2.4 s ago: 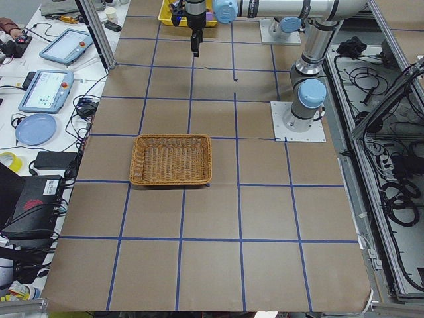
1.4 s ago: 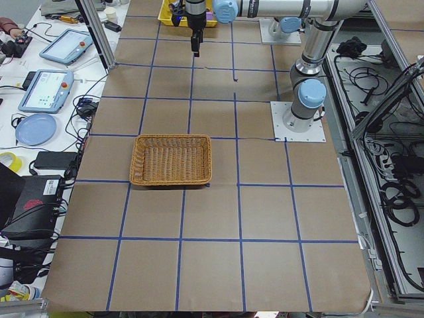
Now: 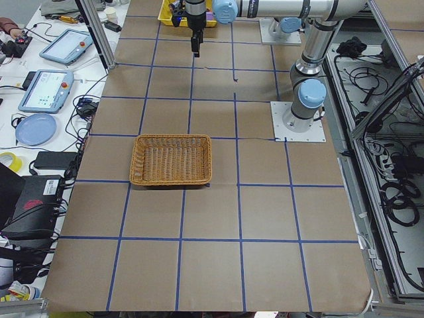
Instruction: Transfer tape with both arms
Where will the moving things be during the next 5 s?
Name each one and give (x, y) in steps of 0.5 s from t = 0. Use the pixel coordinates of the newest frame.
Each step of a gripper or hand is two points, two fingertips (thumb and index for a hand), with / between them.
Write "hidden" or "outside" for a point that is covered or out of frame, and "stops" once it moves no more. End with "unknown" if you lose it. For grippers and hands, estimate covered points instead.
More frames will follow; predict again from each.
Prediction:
robot's right gripper: outside outside outside outside outside outside outside outside outside (194, 10)/(191, 4) (193, 13)/(191, 8)

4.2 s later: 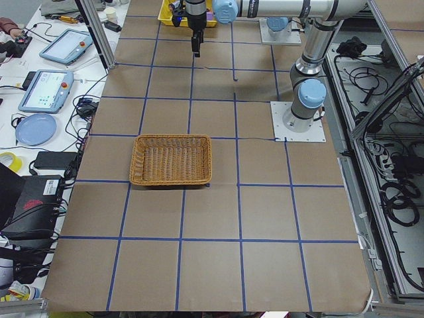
yellow tape roll: hidden hidden hidden hidden (176, 5) (176, 14) (183, 41) (199, 59) (208, 64) (211, 65) (211, 66)
robot's right gripper: (195, 1)/outside (194, 12)/(191, 6) (193, 13)/(191, 9) (192, 11)/(191, 9) (186, 1)/outside (180, 9)/(180, 7) (182, 36)/(182, 34) (200, 56)/(200, 54) (210, 60)/(210, 57) (212, 61)/(212, 59) (206, 59)/(206, 52)

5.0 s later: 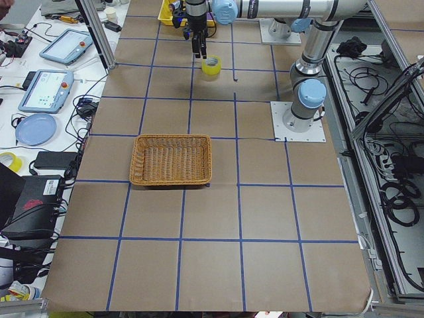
yellow tape roll: (211, 66) (211, 66) (211, 66) (211, 66) (211, 66) (211, 66) (211, 66) (211, 65) (210, 65) (208, 64) (202, 77)
robot's left gripper: (198, 58)/(201, 45) (199, 57)/(201, 44) (199, 58)/(201, 45) (204, 57)/(205, 44) (208, 53)/(208, 41) (207, 61)/(208, 49) (208, 67)/(209, 55) (213, 74)/(214, 63) (211, 76)/(211, 65) (210, 71)/(210, 69) (200, 74)/(201, 71)
robot's right gripper: (206, 59)/(206, 52) (196, 45)/(196, 35) (191, 29)/(192, 20) (190, 4)/outside outside stops

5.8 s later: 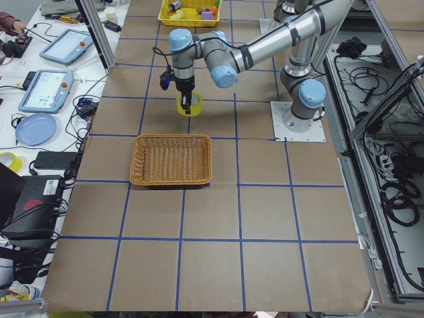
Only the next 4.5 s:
yellow tape roll: (189, 104) (186, 121) (183, 139) (180, 153) (177, 156) stops
person's hand: (24, 28)/(23, 33) (24, 28)/(23, 33) (24, 28)/(23, 33) (22, 25)/(22, 29) (16, 8)/(22, 13) (16, 11)/(20, 16) (21, 30)/(18, 35) stops
robot's left gripper: (188, 114)/(189, 111) (192, 145)/(193, 141) (185, 157)/(186, 154) (176, 164)/(177, 160) (171, 165)/(175, 151) (171, 131)/(173, 115) (187, 87)/(187, 73) (200, 62)/(201, 48) (204, 59)/(205, 45) (205, 59)/(206, 45)

